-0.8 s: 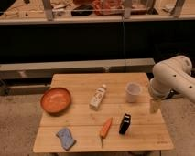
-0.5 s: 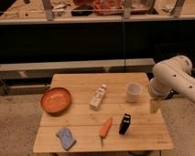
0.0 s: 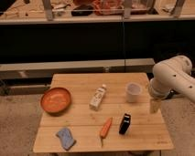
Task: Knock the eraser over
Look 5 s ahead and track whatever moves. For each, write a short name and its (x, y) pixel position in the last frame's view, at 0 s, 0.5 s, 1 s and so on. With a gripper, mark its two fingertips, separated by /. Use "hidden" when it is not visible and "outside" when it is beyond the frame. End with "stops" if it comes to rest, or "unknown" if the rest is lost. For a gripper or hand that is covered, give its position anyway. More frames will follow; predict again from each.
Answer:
robot's right gripper: (151, 114)/(145, 92) (151, 114)/(145, 92) (149, 117)/(143, 94) (146, 122)/(139, 99) (143, 124)/(135, 102) (141, 125)/(132, 103) (140, 127)/(130, 105) (139, 129)/(129, 107) (138, 132)/(127, 110) (137, 133)/(126, 112) (135, 133)/(125, 115)

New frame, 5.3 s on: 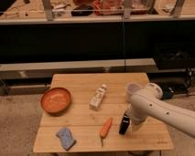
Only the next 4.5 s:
black eraser: (125, 124) (122, 124) (118, 128) (116, 131) (112, 133) (108, 135) (106, 133) (104, 131) (104, 131) (103, 131)
orange carrot: (106, 129) (106, 129) (106, 129) (106, 129) (106, 128) hidden hidden (101, 124) (100, 124) (98, 123)
robot's right gripper: (134, 134)/(124, 116) (126, 129)/(122, 121) (121, 128)/(120, 127) (117, 131)/(116, 129) (110, 133)/(110, 131) (106, 135)/(105, 134) (104, 135)/(103, 133) (102, 134)/(102, 133) stops

